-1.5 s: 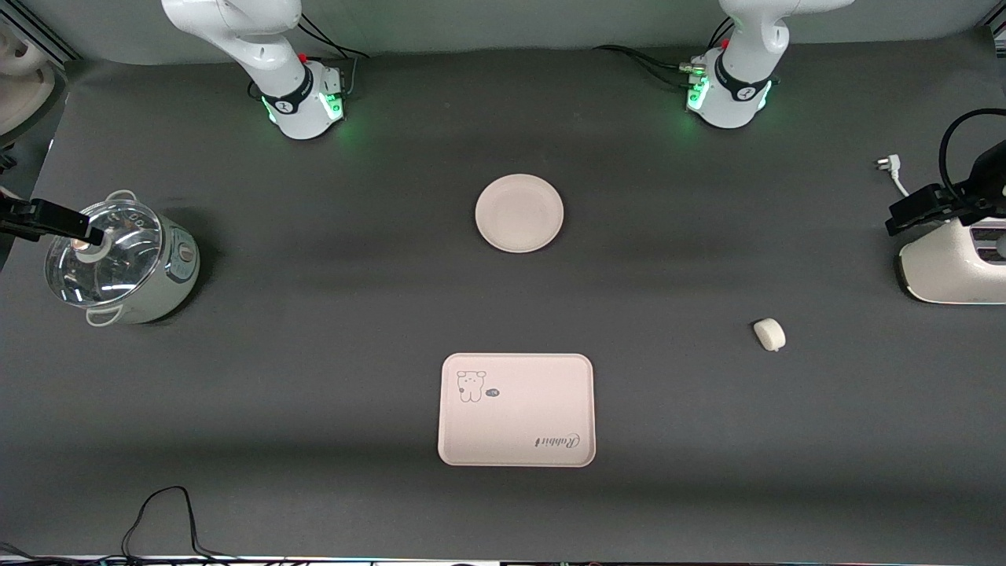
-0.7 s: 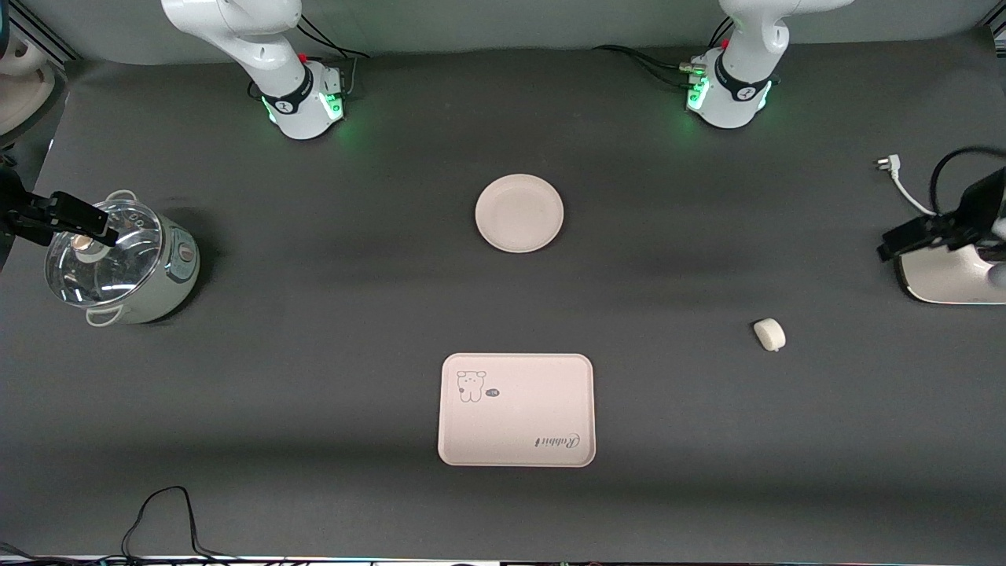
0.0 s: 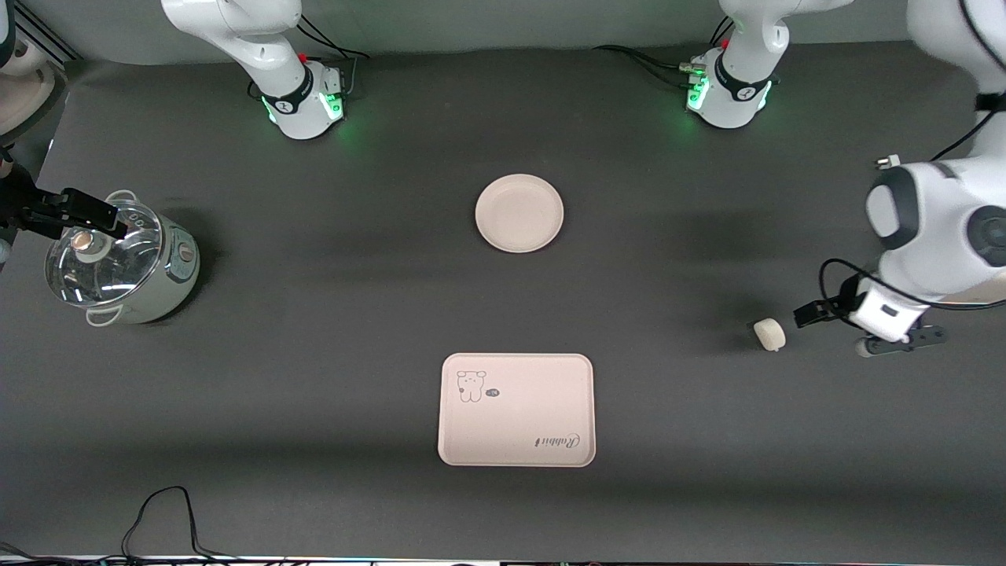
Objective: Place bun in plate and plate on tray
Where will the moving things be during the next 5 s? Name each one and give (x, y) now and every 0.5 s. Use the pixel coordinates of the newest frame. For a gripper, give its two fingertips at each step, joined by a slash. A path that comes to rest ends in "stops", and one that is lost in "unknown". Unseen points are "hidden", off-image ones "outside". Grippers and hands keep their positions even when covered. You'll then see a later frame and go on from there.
white bun: (769, 333) (769, 335) (769, 337) (756, 326) (659, 256) hidden hidden hidden hidden hidden (547, 206)
robot's left gripper: (799, 323)/(844, 315) (756, 332)/(795, 321) (754, 334)/(778, 328) (757, 321)/(762, 320) (658, 248)/(661, 247) (535, 197)/(538, 196) (515, 204)/(522, 203) (513, 208)/(530, 205) (505, 210)/(541, 202) (514, 225)/(553, 214) (580, 283)/(626, 266)
robot's right gripper: (63, 233)/(122, 233) (65, 233)/(123, 233) (64, 233)/(123, 234) (64, 233)/(123, 234) (58, 234)/(118, 235) (61, 235)/(121, 237) (63, 235)/(122, 236) (63, 235)/(122, 236) (64, 234)/(123, 236) (69, 228)/(128, 229) (135, 207)/(192, 203)

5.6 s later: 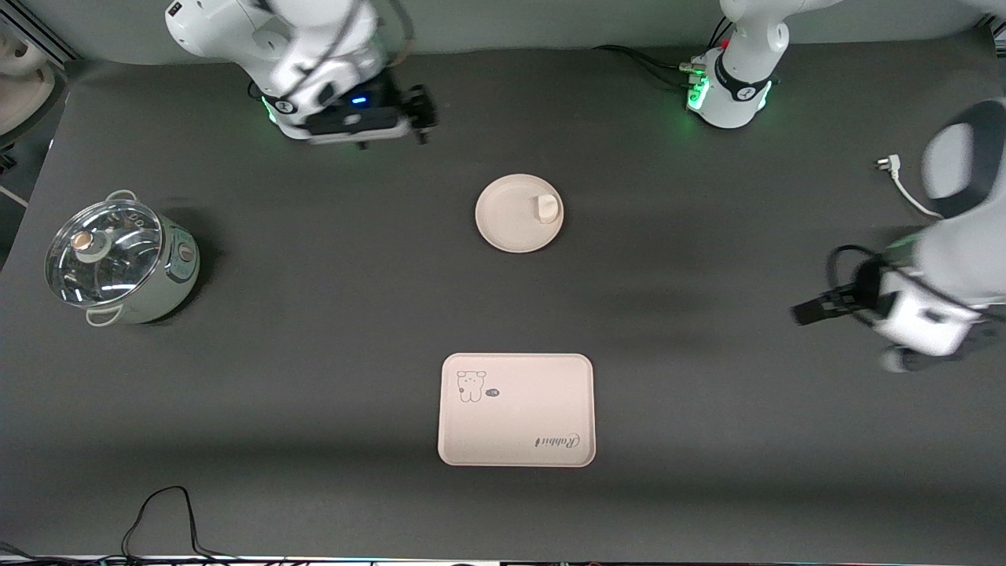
white bun: (547, 206) (547, 206) (547, 206) (547, 206) (547, 206) (548, 211) (551, 221) (553, 231) (558, 226) (562, 221) (564, 246)
round white plate: (519, 212) (519, 212) (519, 212) (519, 212) (519, 212) (521, 215) (521, 221) (522, 226) (524, 223) (527, 219) (528, 253)
robot's left gripper: (799, 315)/(852, 297) (872, 305)/(931, 289) (903, 276)/(966, 264) (889, 243)/(952, 233) (895, 236)/(957, 228) (845, 238)/(908, 229) stops
robot's right gripper: (367, 144)/(421, 139) (433, 124)/(484, 115) (436, 180)/(480, 173) (449, 216)/(488, 211) (456, 224)/(493, 220) (461, 224)/(491, 223) (473, 226)/(483, 226) (479, 226)/(480, 226) (482, 217)/(484, 217) (485, 198)/(487, 197) (475, 251)/(477, 251)

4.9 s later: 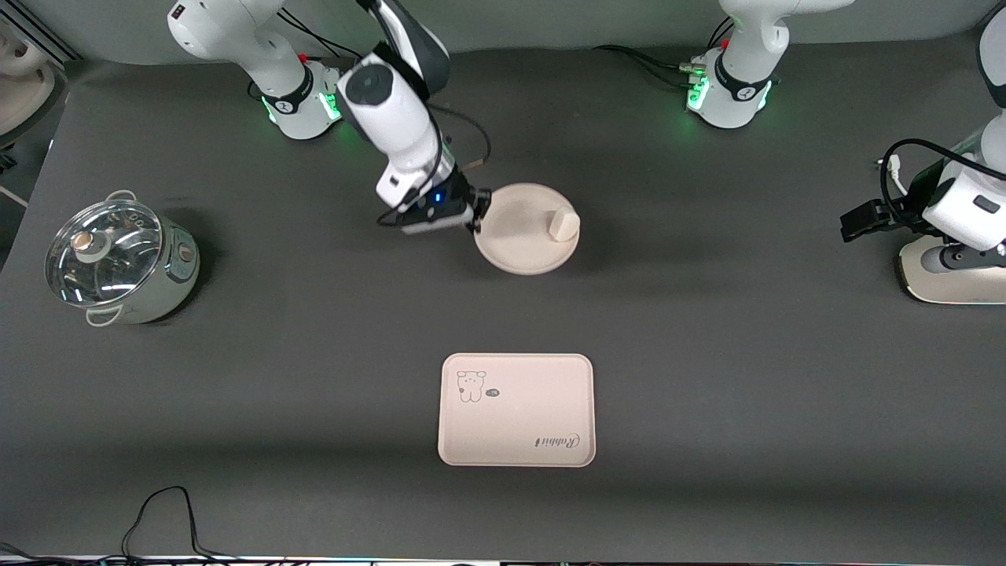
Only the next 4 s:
white bun: (564, 225) (561, 309) (564, 367) (541, 398) stops
round white plate: (527, 228) (534, 324) (536, 382) (514, 411) stops
robot's right gripper: (475, 230)/(477, 230) (479, 319)/(481, 319) (481, 371)/(483, 372) (465, 400)/(466, 400) (466, 404)/(473, 406) (450, 394)/(487, 400) (319, 323)/(373, 324) (84, 238)/(145, 235) (60, 237)/(122, 236)

